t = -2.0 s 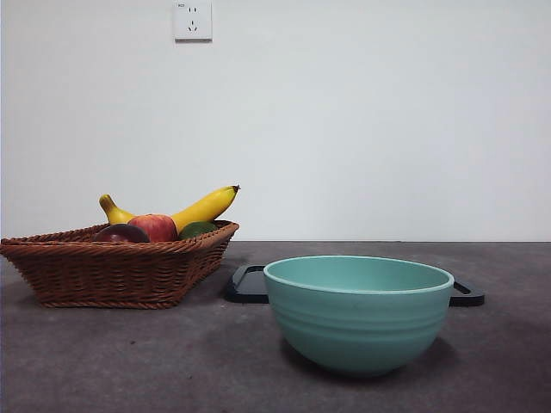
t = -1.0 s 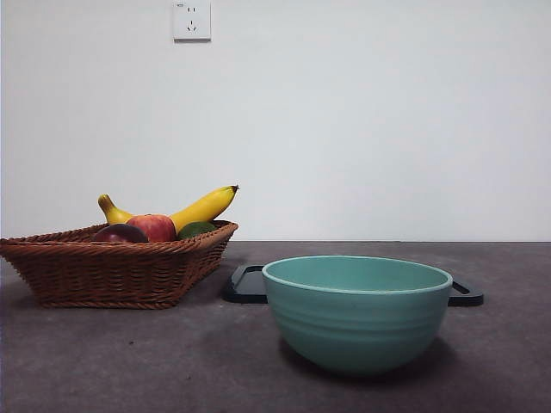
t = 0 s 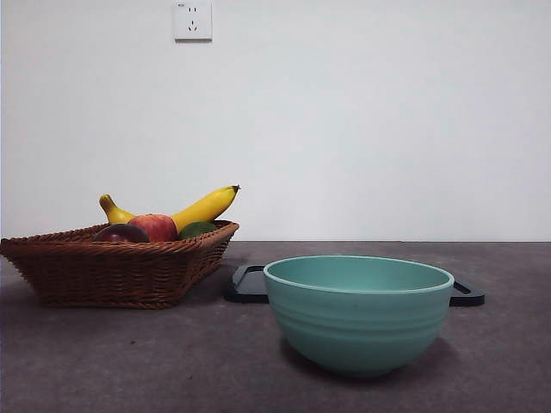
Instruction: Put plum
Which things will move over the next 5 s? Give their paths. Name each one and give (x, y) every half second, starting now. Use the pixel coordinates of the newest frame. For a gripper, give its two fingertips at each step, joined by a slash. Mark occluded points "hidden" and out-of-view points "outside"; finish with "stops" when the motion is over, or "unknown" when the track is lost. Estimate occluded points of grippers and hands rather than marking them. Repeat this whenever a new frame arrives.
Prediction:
dark red plum: (120, 250) (120, 250) (120, 250) (120, 250) (120, 250) (118, 250) (134, 182) (217, 99) (306, 190) (344, 281) (350, 299)
left gripper: outside outside (10, 87)/(79, 39) (58, 176)/(127, 160) (89, 230)/(157, 229) (93, 249)/(148, 250) (111, 186)/(159, 194) (195, 115)/(249, 113) (283, 202)/(345, 212) (321, 285)/(384, 306) (340, 262)/(408, 268)

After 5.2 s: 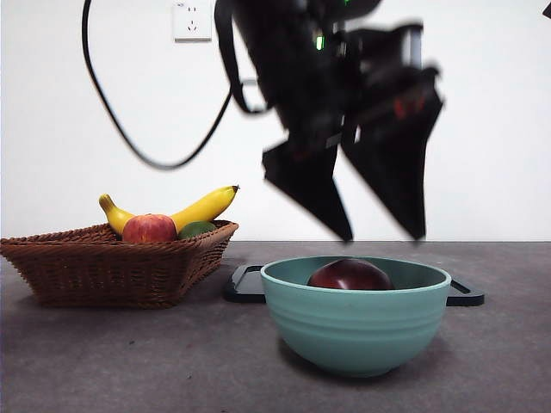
dark red plum: (351, 302) (351, 302) (351, 302) (351, 302) (351, 302) (356, 301) (354, 266) (340, 209) (337, 227) (337, 254) (337, 254)
teal bowl: (356, 316) (356, 316) (356, 316) (356, 316) (356, 316) (362, 315) (358, 278) (339, 217) (337, 233) (337, 262) (337, 262)
left gripper: (349, 240)/(419, 238) outside (66, 87)/(93, 0) (61, 103)/(94, 6) (60, 107)/(95, 7) (60, 107)/(95, 7) (62, 106)/(97, 7) stops
right gripper: (509, 0)/(544, 15) (509, 0)/(544, 15) (507, 0)/(542, 13) (506, 0)/(544, 50) (439, 157)/(484, 189) (408, 262)/(441, 270) (401, 255)/(416, 254) (380, 198)/(392, 198) (371, 217)/(384, 222) (385, 169)/(405, 177) (455, 18)/(478, 31)

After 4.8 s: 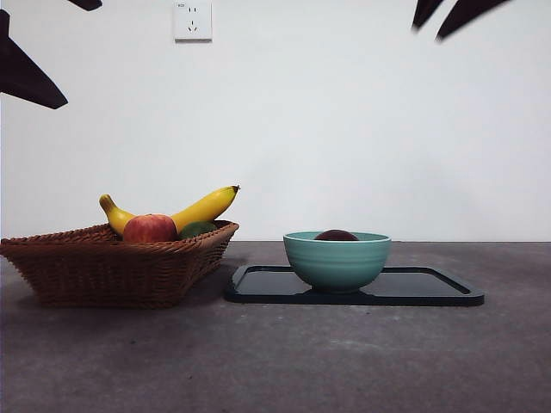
dark red plum: (337, 254) (337, 254) (337, 254) (337, 254) (337, 254) (337, 254) (337, 254) (337, 254) (337, 254) (346, 209) (298, 85)
left gripper: (65, 104)/(100, 6) (65, 104)/(100, 6) (66, 103)/(101, 6) (99, 86)/(129, 0) (214, 70)/(250, 28) (294, 157)/(338, 142) (317, 224)/(358, 225) (323, 242)/(361, 244) (328, 256)/(360, 259) (336, 208)/(369, 218) (285, 84)/(319, 89)
right gripper: (415, 28)/(439, 38) (522, 0)/(542, 19) outside outside outside outside outside outside outside outside outside

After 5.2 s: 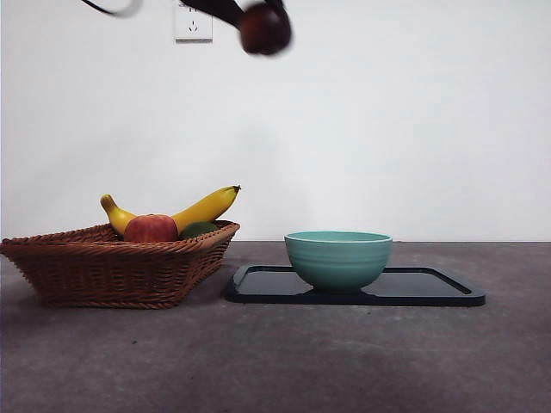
dark red plum: (265, 29) (180, 61) (131, 176) (122, 234) (133, 247) (122, 250) stops
left gripper: (251, 30)/(286, 29) (166, 65)/(204, 54) (115, 176)/(158, 173) (109, 228)/(148, 238) (123, 241)/(162, 248) (114, 203)/(161, 201) (96, 87)/(133, 59) (62, 39)/(94, 0) (52, 36)/(84, 0) stops
right gripper: outside outside outside outside outside (515, 0)/(548, 28) (507, 0)/(541, 25) (502, 0)/(536, 22) (458, 43)/(498, 71) (402, 143)/(442, 161) (372, 221)/(405, 230)

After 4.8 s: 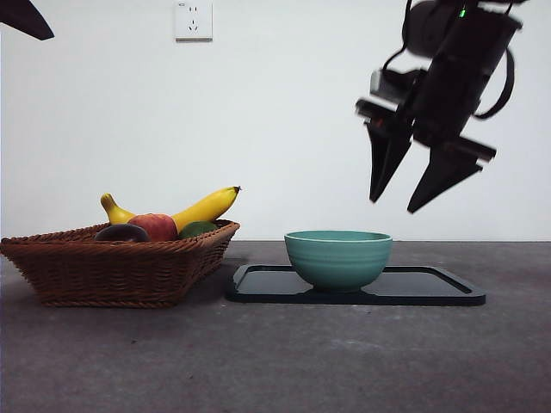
teal bowl: (337, 262) (338, 262) (344, 254) (367, 119) (366, 174) (372, 287) (372, 315) stops
right gripper: (373, 201)/(411, 212) (370, 244)/(398, 251) (383, 240)/(391, 240) (411, 100)/(427, 105) (411, 147)/(429, 149) (416, 260)/(433, 257) (409, 254)/(430, 254) (389, 178)/(422, 188) outside outside outside

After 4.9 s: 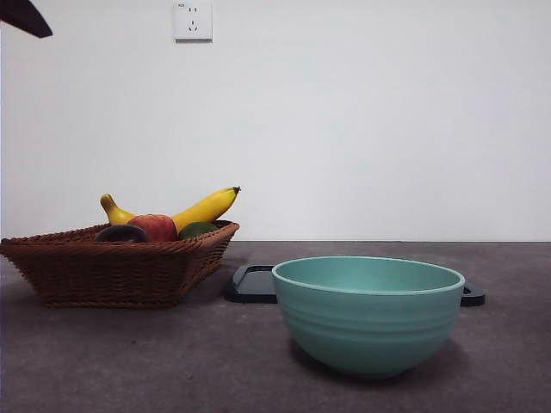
left gripper: (52, 34)/(84, 0) (64, 0)/(95, 0) (64, 0)/(95, 0) (64, 0)/(95, 0) outside outside outside outside outside outside outside

